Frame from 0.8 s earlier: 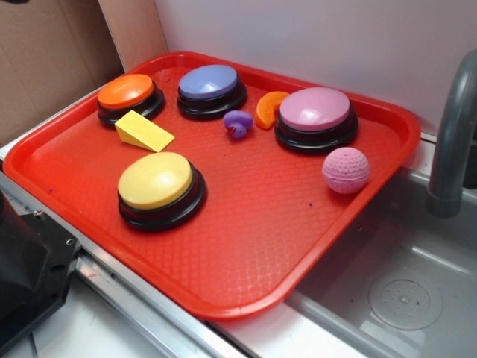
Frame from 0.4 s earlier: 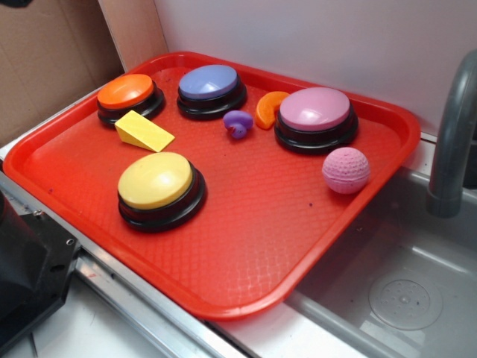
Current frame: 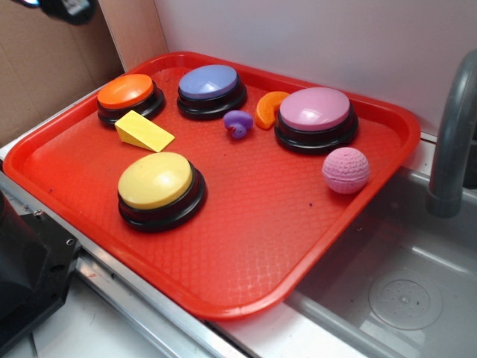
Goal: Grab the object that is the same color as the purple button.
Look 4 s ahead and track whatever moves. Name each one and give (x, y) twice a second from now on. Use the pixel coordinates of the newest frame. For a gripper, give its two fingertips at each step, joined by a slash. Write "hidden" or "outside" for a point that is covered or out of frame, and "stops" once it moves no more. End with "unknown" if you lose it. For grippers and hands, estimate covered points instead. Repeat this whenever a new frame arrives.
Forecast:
robot's right gripper: (43, 3)/(79, 14) (147, 31)/(182, 48) (197, 55)/(230, 77) (215, 85)/(244, 111) (220, 103)/(246, 132) (227, 117)/(252, 147) (236, 121)/(255, 145) (237, 126)/(254, 143) (182, 92)/(206, 101)

